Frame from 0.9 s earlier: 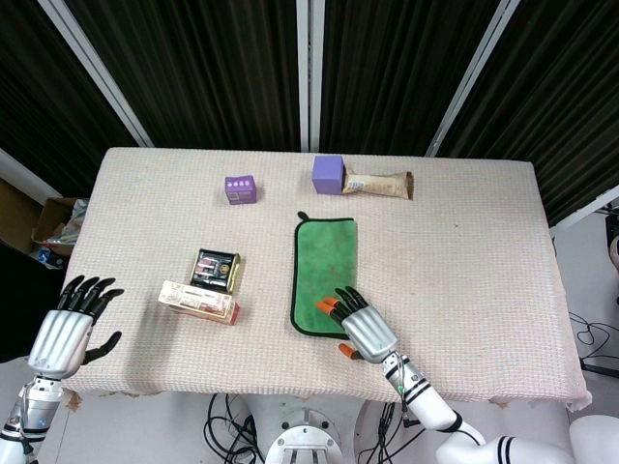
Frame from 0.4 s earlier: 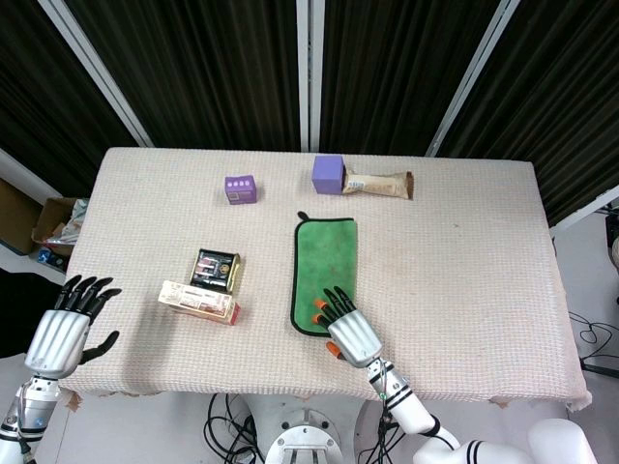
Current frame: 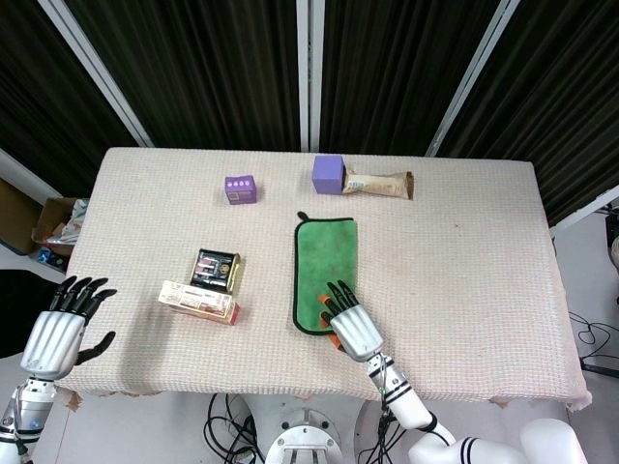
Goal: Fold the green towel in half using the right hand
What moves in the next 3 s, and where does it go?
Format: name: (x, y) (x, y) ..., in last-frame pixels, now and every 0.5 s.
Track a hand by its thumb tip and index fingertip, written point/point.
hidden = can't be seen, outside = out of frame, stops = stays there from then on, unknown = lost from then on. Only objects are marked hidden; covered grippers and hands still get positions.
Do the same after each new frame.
green towel: (325, 276) (328, 291) (329, 282) (327, 272) (328, 267) stops
left robot hand: (113, 334)/(116, 291) (112, 334)/(115, 291) (112, 333)/(114, 291) (108, 333)/(111, 291) (106, 334)/(108, 292) stops
right robot hand: (330, 334)/(323, 324) (337, 347)/(330, 338) (345, 301)/(340, 293) (332, 260)/(327, 251) (328, 245)/(324, 235) (335, 256)/(320, 223) (371, 273)/(355, 227)

